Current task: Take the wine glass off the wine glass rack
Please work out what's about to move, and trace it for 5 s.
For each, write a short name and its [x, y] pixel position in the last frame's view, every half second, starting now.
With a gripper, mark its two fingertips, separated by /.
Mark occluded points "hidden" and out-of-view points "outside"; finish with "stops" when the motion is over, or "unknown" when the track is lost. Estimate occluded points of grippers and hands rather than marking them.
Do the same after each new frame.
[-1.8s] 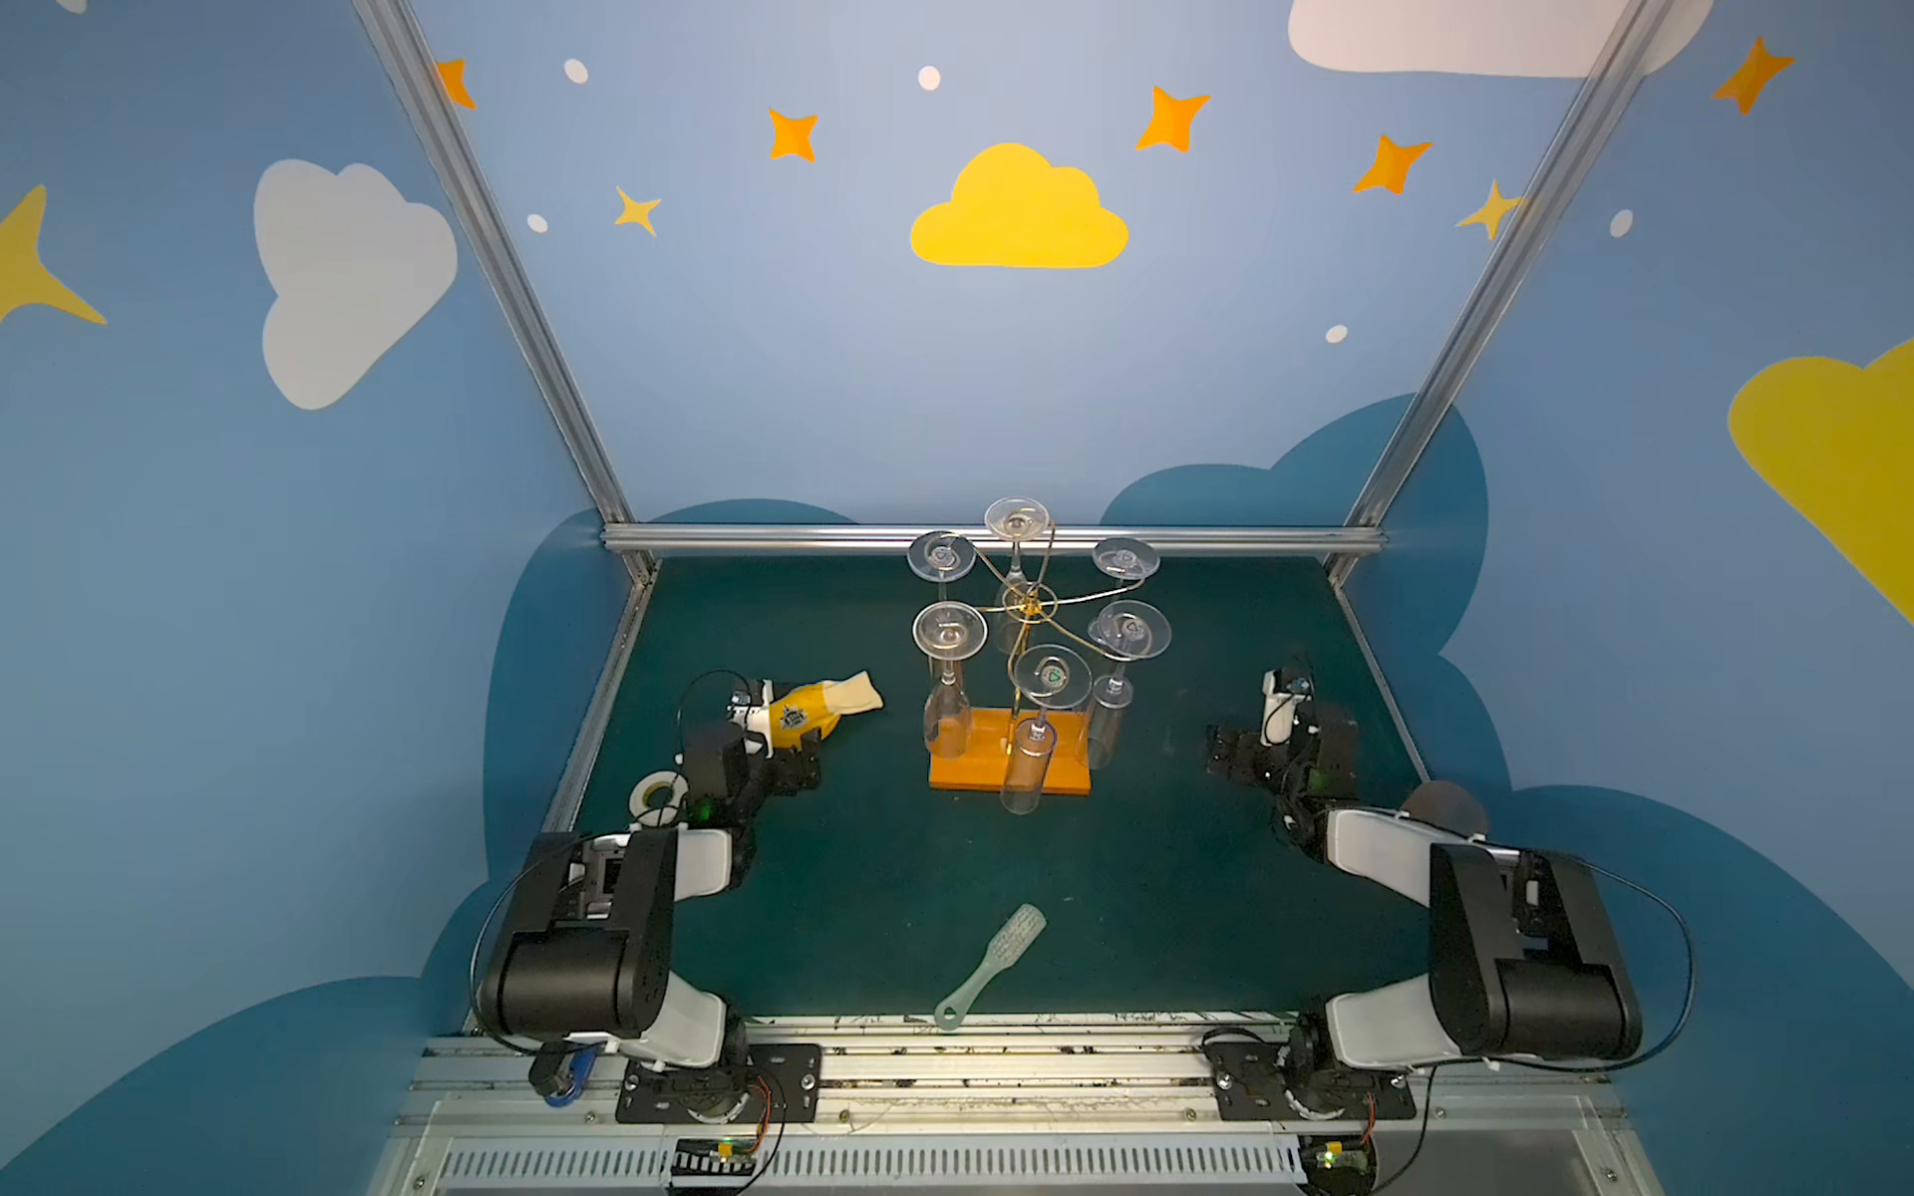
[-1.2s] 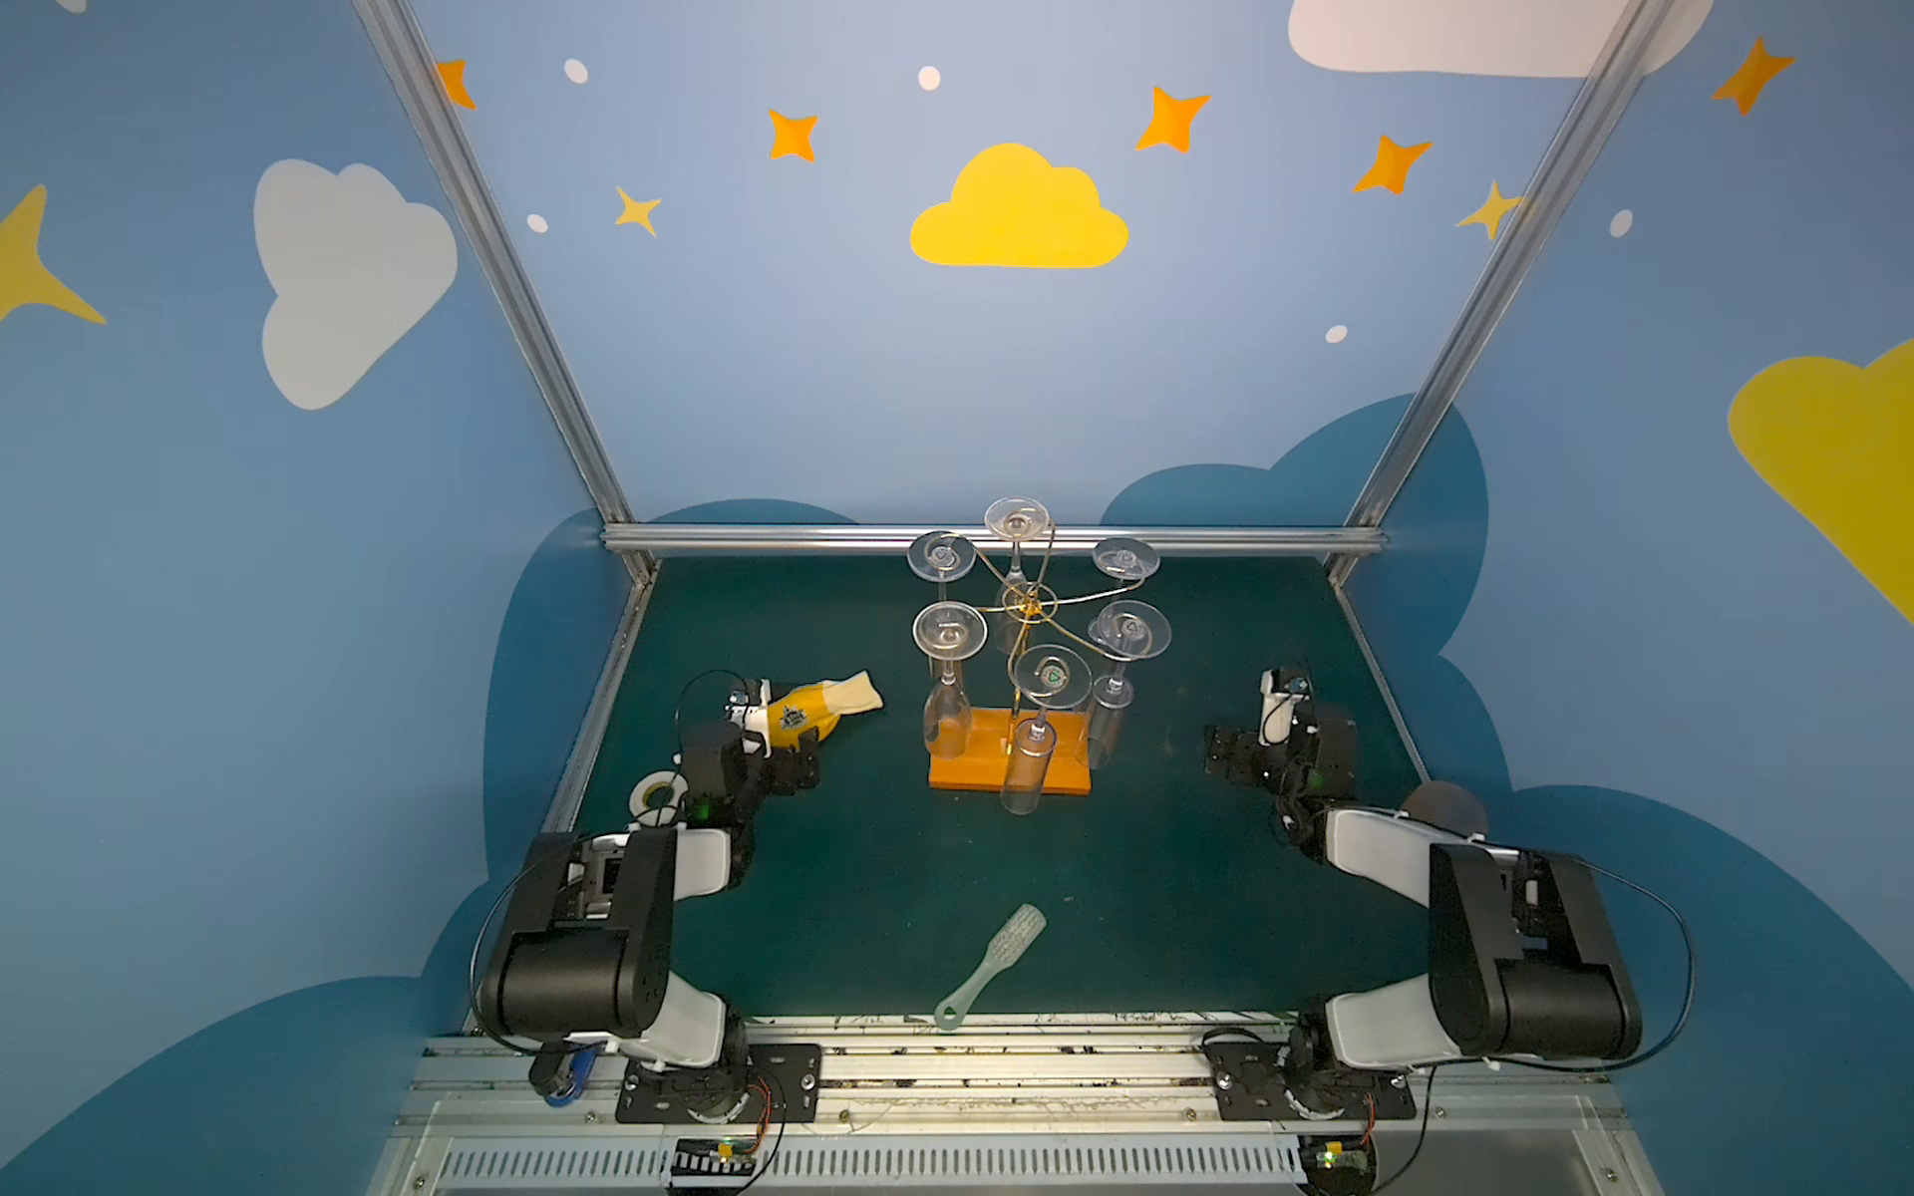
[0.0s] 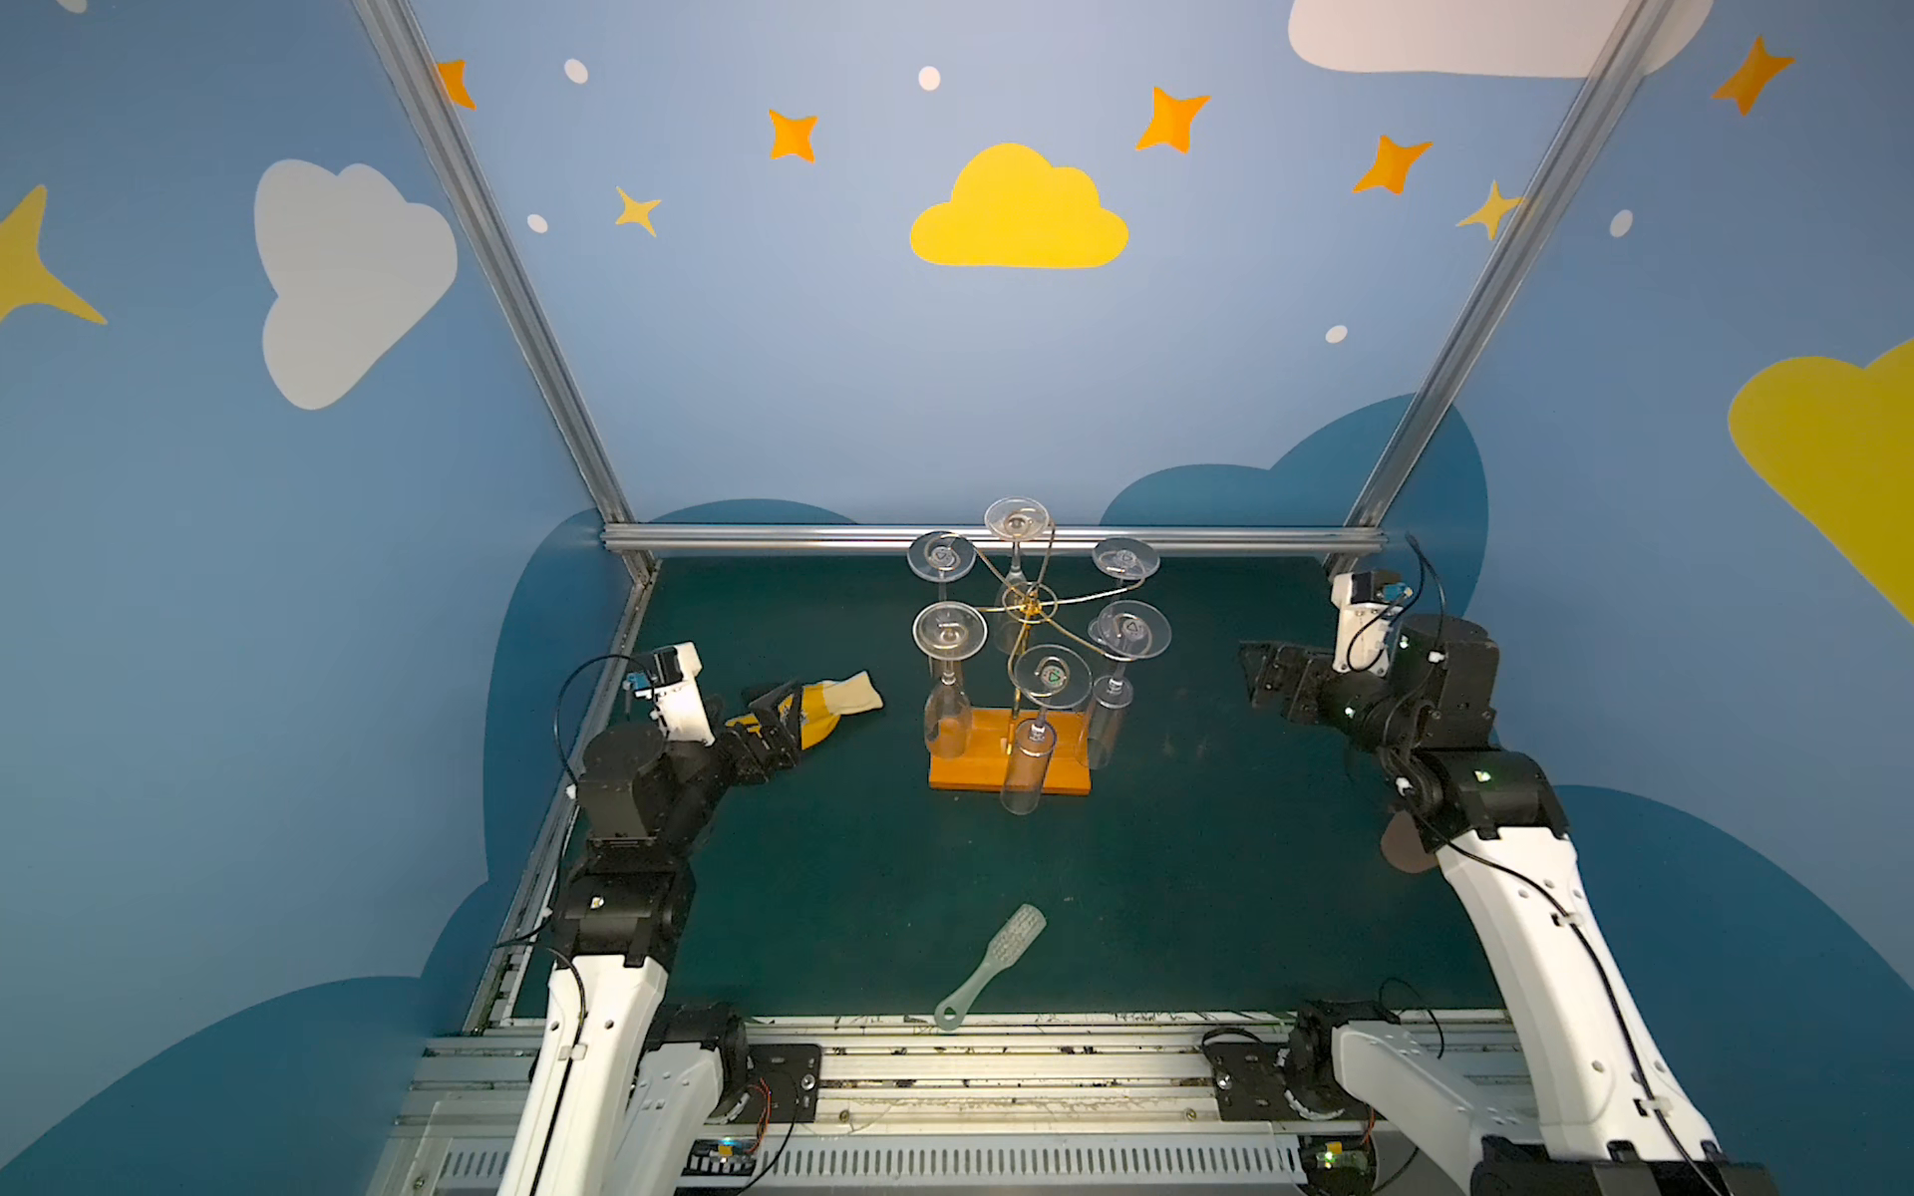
left gripper: [802, 688]/[802, 727] [831, 672]/[838, 700] [861, 655]/[874, 674] [876, 642]/[890, 655] [879, 636]/[891, 645] [874, 643]/[886, 652] stops
right gripper: [1241, 646]/[1244, 682] [1226, 632]/[1230, 661] [1211, 618]/[1217, 639] [1192, 616]/[1198, 635] [1170, 620]/[1176, 640] [1146, 622]/[1152, 640] [1145, 618]/[1151, 633] [1145, 616]/[1151, 627] [1151, 615]/[1156, 624] [1153, 615]/[1156, 624] [1125, 602]/[1128, 611]

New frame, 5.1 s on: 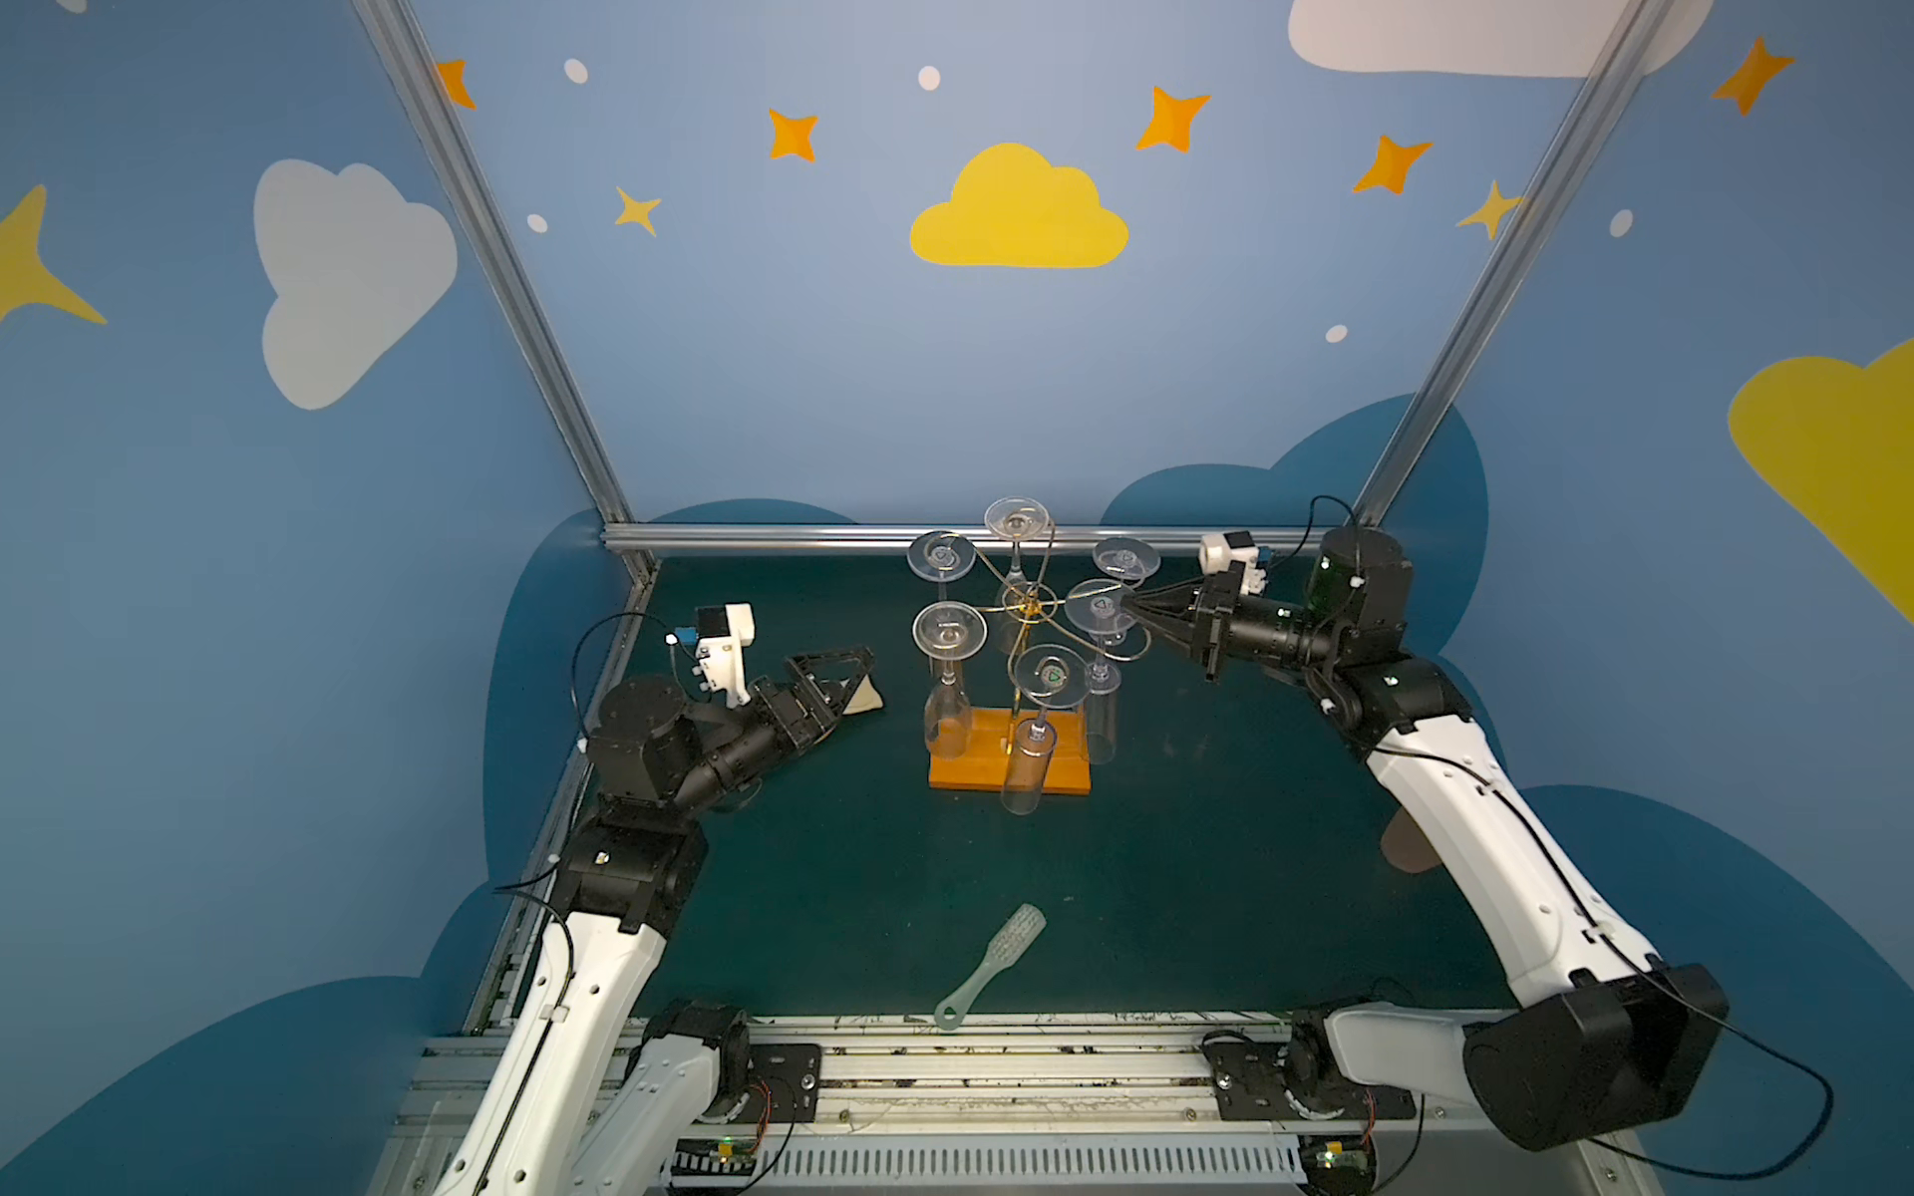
clear wine glass: [1101, 667] [1115, 643] [1175, 643] [1226, 595] [1277, 547] [1253, 538] [1199, 532] [1157, 544] [1142, 559] [1145, 550] [1110, 542]
left gripper: [861, 649]/[873, 658] [858, 652]/[870, 661] [858, 643]/[870, 652] [896, 592]/[905, 602] [933, 541]/[939, 553] [1017, 532]/[1020, 547] [1110, 577]/[1110, 592] [1163, 628]/[1163, 643] [1166, 637]/[1166, 652] [1163, 643]/[1163, 655] [1125, 639]/[1126, 651]
right gripper: [1119, 598]/[1121, 607] [1142, 574]/[1145, 583] [1208, 571]/[1211, 580] [1255, 550]/[1256, 559] [1301, 529]/[1301, 538] [1259, 571]/[1259, 580] [1211, 628]/[1211, 637] [1175, 691]/[1175, 700] [1160, 709]/[1160, 718] [1148, 712]/[1148, 721] [1192, 636]/[1167, 715]

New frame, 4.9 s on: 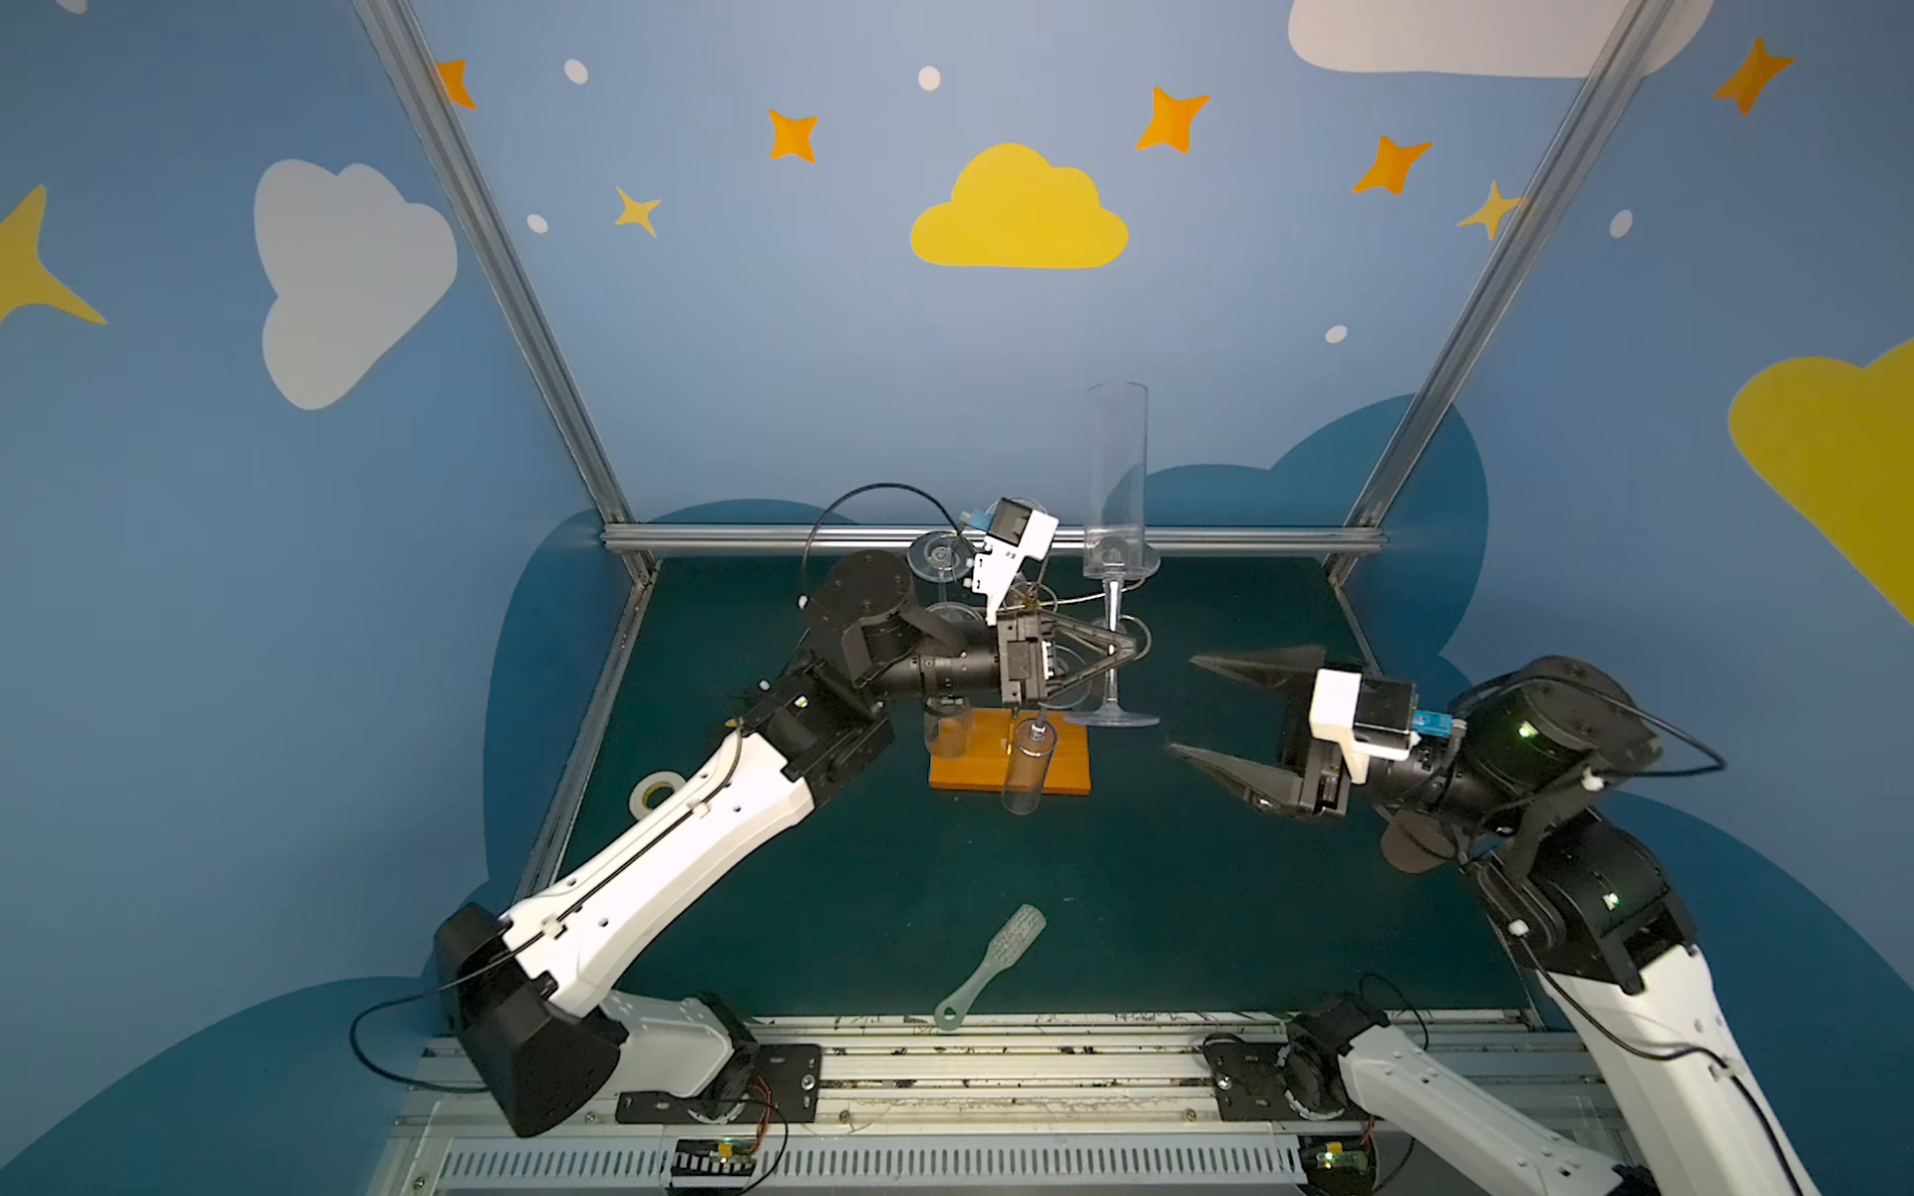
clear wine glass: [1115, 541] [1090, 548] [1083, 559] [1100, 567] [1112, 568] [1160, 545] [1267, 507] [1272, 573] [1237, 631] [1218, 629] [1218, 625]
left gripper: [1137, 640]/[1137, 652] [1081, 633]/[1085, 650] [1050, 631]/[1058, 649] [1054, 633]/[1063, 652] [1047, 622]/[1073, 674] [927, 633]/[985, 721] [811, 665]/[900, 750] [813, 657]/[897, 703] [842, 633]/[916, 651] [867, 616]/[939, 622] [866, 616]/[937, 622]
right gripper: [1190, 661]/[1166, 747] [1197, 535]/[1171, 587] [1162, 501]/[1127, 543] [1126, 518]/[1090, 549] [1119, 521]/[1086, 542] [1168, 501]/[1135, 518] [1274, 465]/[1239, 470] [1286, 533]/[1253, 531] [1259, 595]/[1229, 591] [1240, 599]/[1210, 594] [1236, 595]/[1202, 592]

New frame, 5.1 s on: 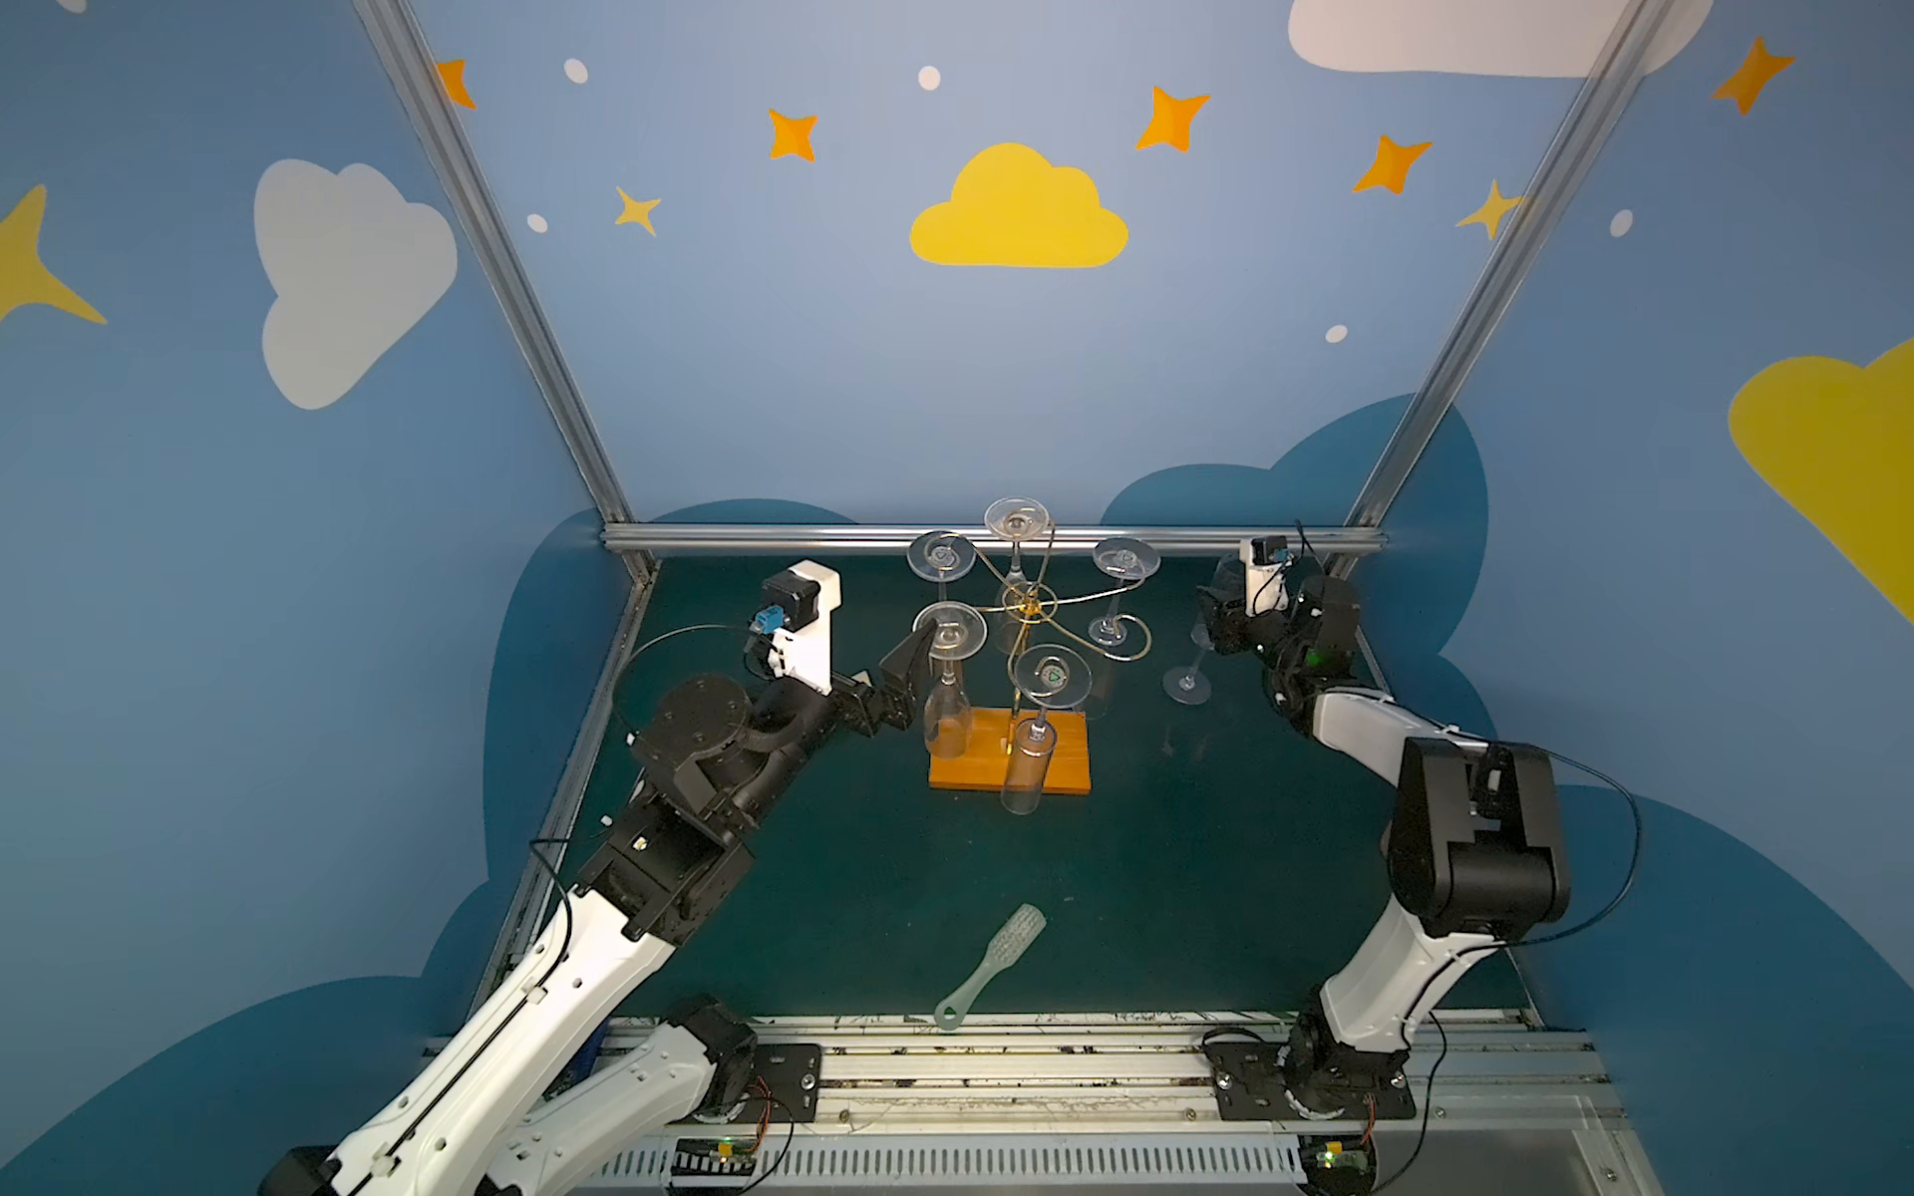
left gripper: [864, 616]/[936, 622] [855, 616]/[927, 622] [837, 631]/[909, 646] [846, 637]/[924, 661] [891, 629]/[922, 646] [896, 634]/[911, 647] [889, 645]/[901, 657] [882, 652]/[894, 664] stops
right gripper: [1235, 595]/[1199, 592] [1232, 595]/[1181, 595] [1244, 586]/[1205, 580] [1286, 610]/[1265, 607] [1266, 647]/[1248, 652] [1206, 679]/[1192, 693] [1112, 692]/[1116, 713] [1073, 676]/[1079, 693] stops

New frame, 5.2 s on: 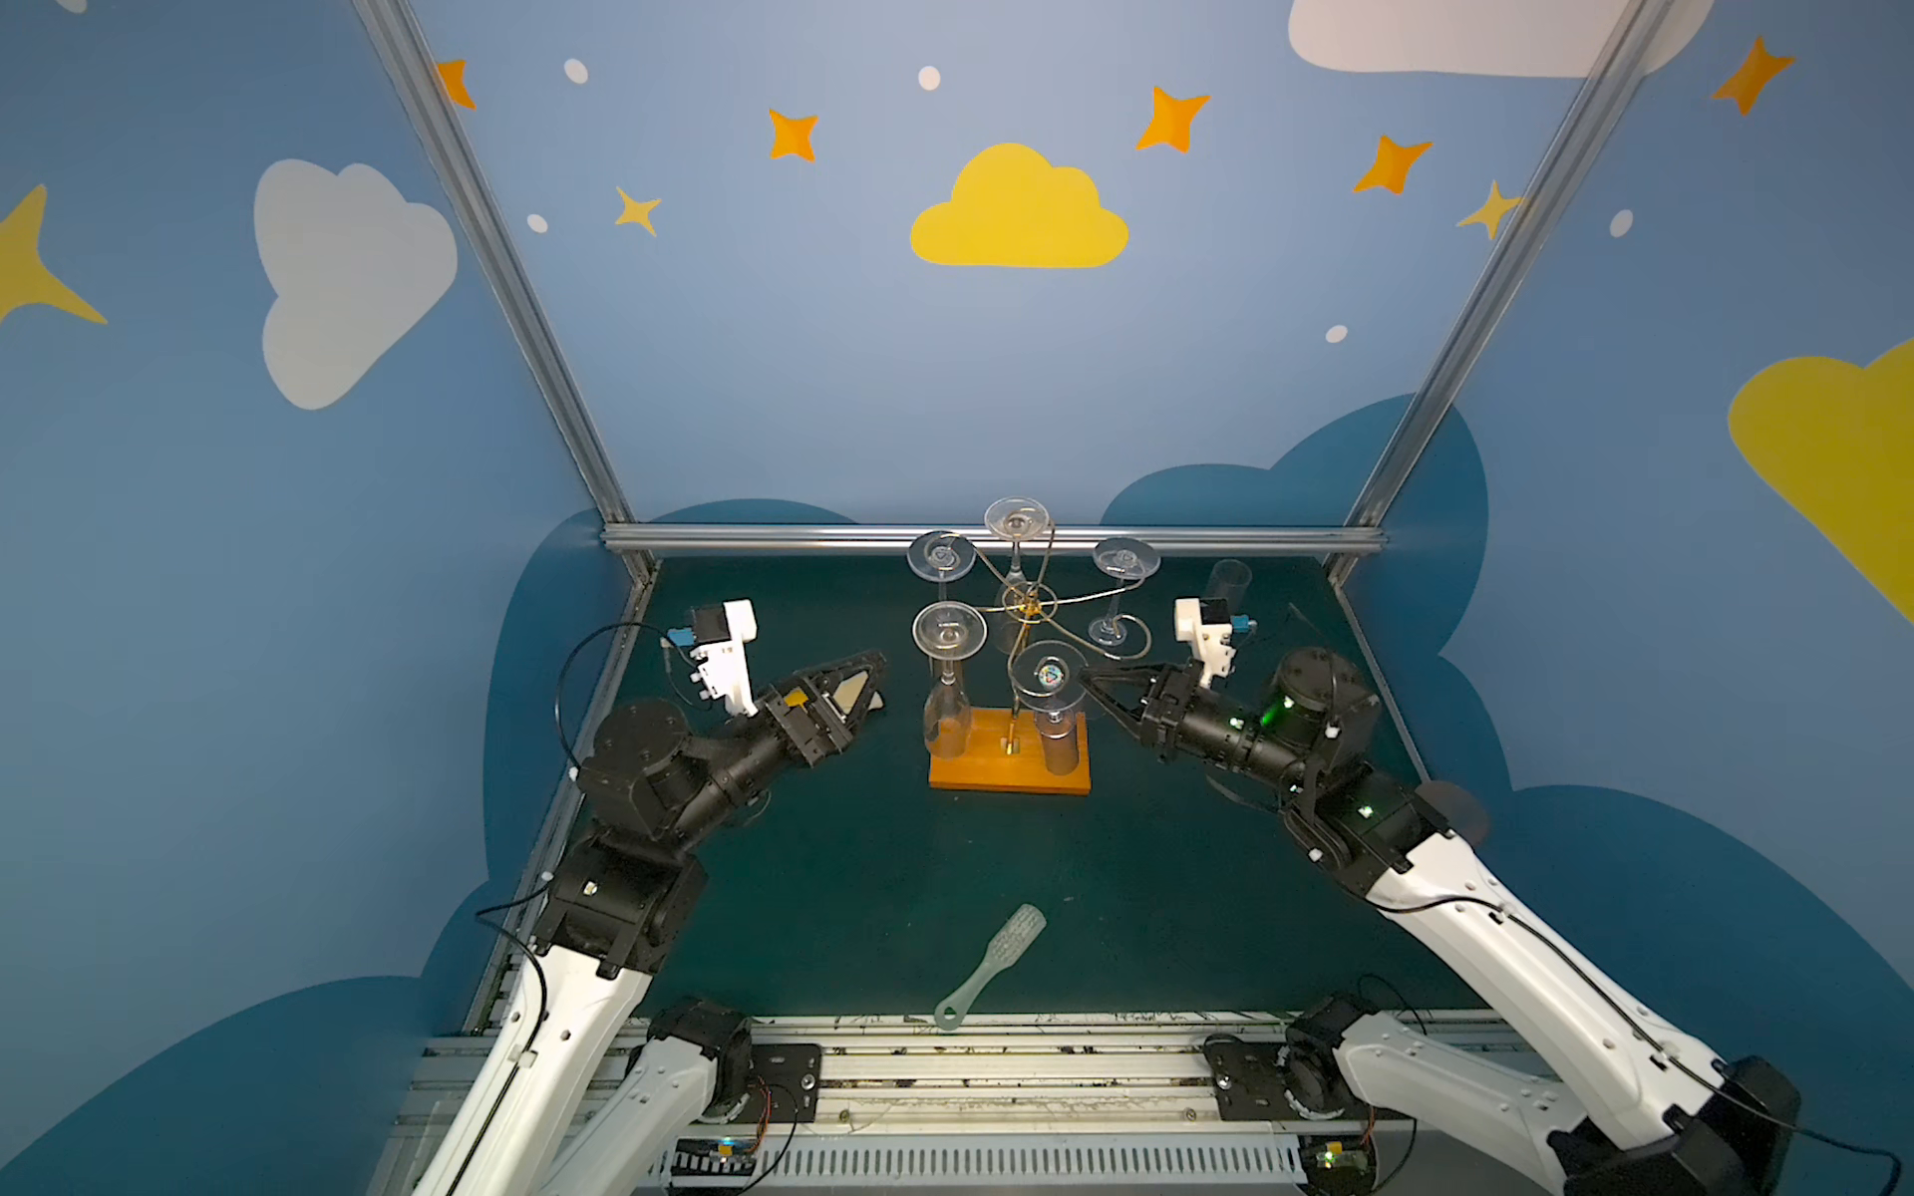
clear wine glass: [1053, 709] [1059, 712] [1038, 724] [1021, 707] [1062, 686] [1109, 710] [1169, 667] [1198, 614] [1104, 547] [1071, 532] [1066, 525]
left gripper: [873, 655]/[885, 667] [873, 655]/[885, 667] [870, 658]/[882, 670] [862, 666]/[874, 678] [861, 667]/[873, 679] [861, 667]/[873, 679] [885, 639]/[896, 651] [922, 615]/[930, 627] [1002, 610]/[1005, 625] [1062, 637]/[1062, 652] [1076, 643]/[1076, 658]
right gripper: [1074, 673]/[1077, 682] [1083, 670]/[1086, 679] [1059, 676]/[1062, 685] [1042, 653]/[1045, 662] [1085, 632]/[1088, 641] [1139, 673]/[1142, 682] [1189, 660]/[1189, 670] [1212, 650]/[1210, 662] [1128, 670]/[1128, 682] [1106, 688]/[1106, 700] [1096, 698]/[1096, 707]

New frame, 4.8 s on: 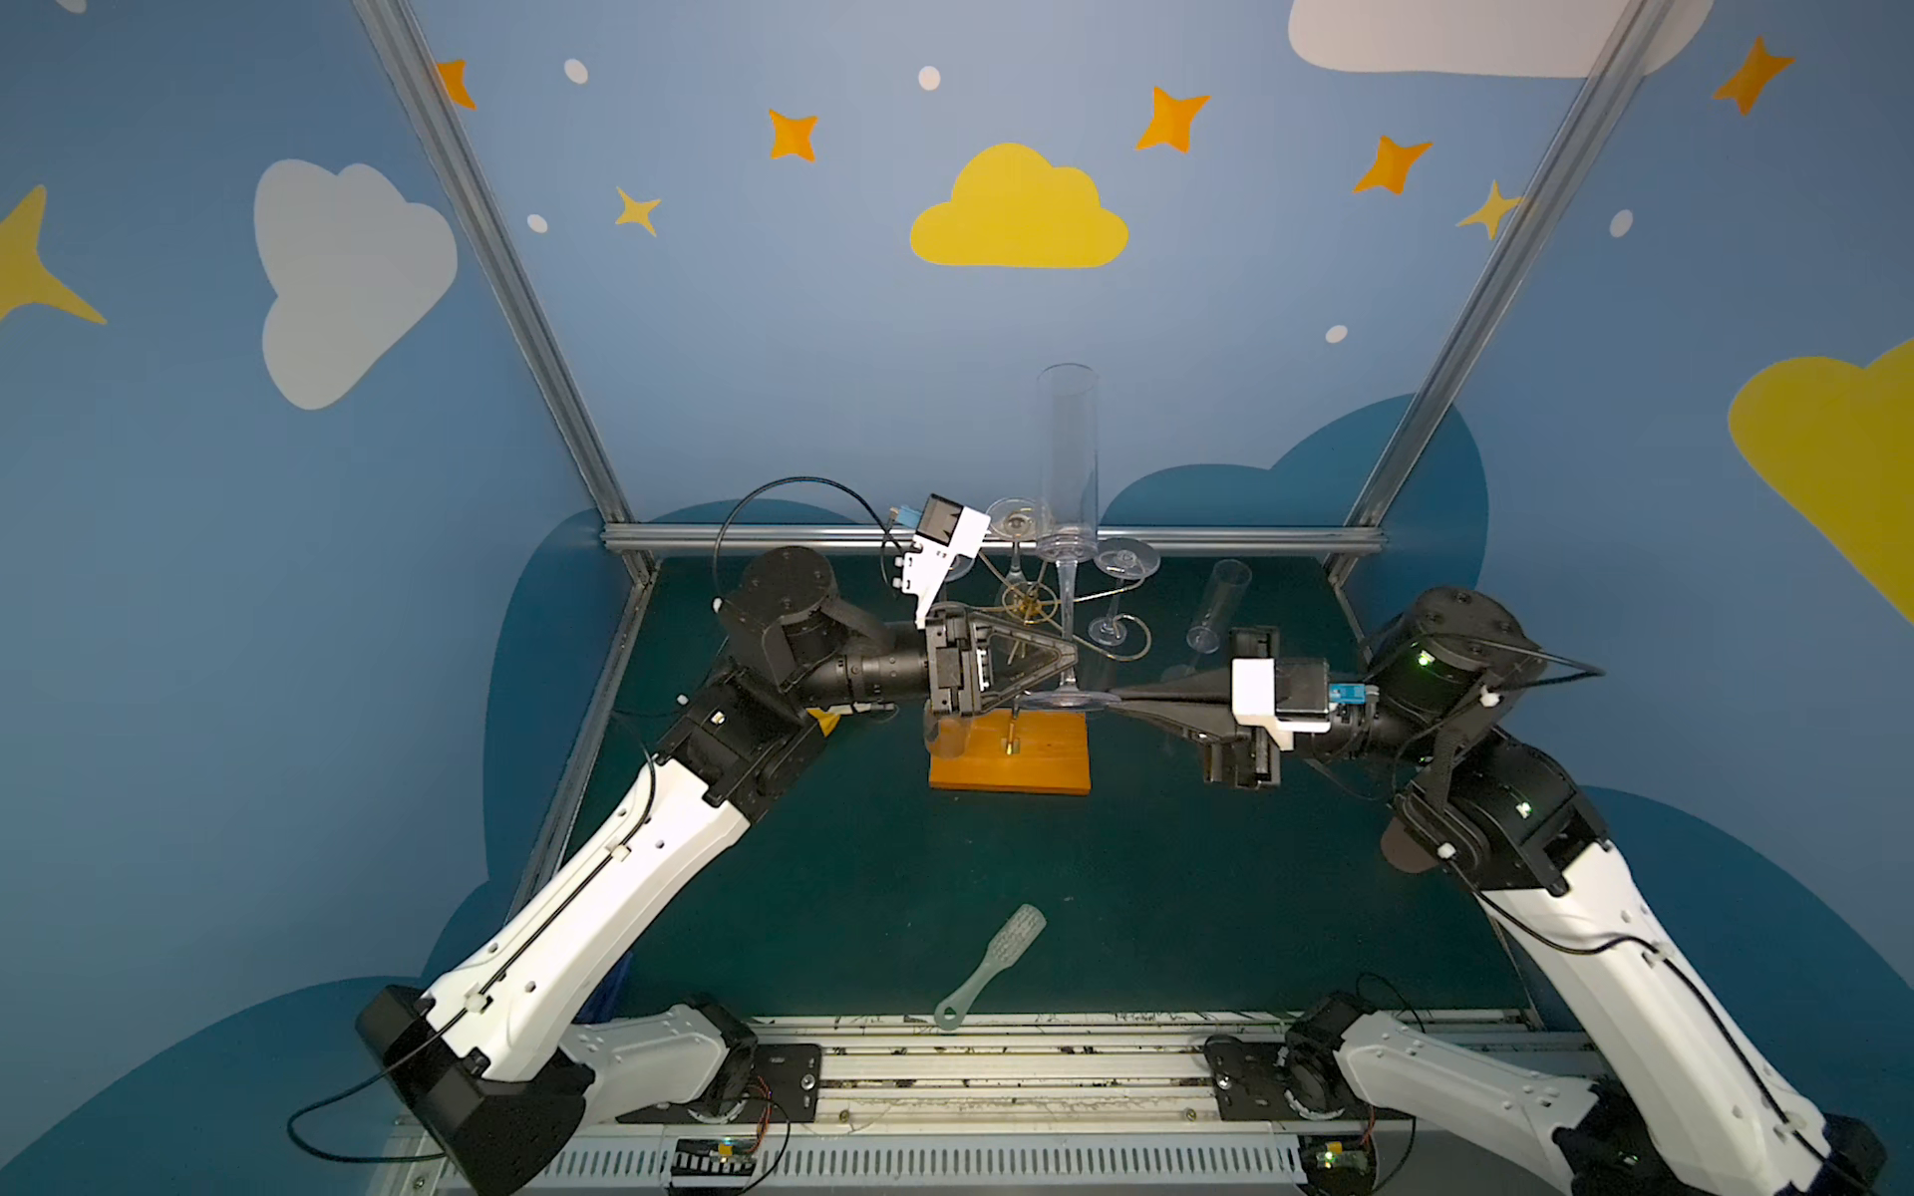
clear wine glass: [1071, 520] [1059, 532] [1047, 553] [1027, 555] [975, 553] [992, 557] [1009, 562] [1023, 569] [1032, 578] [1119, 577] [1265, 641]
left gripper: [1074, 643]/[1074, 658] [1080, 643]/[1080, 658] [1077, 646]/[1077, 658] [1058, 645]/[1059, 659] [1002, 634]/[1008, 652] [991, 626]/[999, 644] [989, 623]/[998, 641] [982, 623]/[1003, 654] [946, 620]/[997, 683] [879, 616]/[957, 709] [856, 628]/[936, 711]
right gripper: [1101, 694]/[1101, 703] [1088, 706]/[1088, 715] [1071, 724]/[1071, 733] [1102, 632]/[1085, 730] [1178, 508]/[1119, 598] [1083, 493]/[1046, 562] [1027, 486]/[1001, 534] [1033, 492]/[1002, 528] [1044, 505]/[1011, 541] [1137, 511]/[1097, 553] [1285, 589]/[1239, 614]

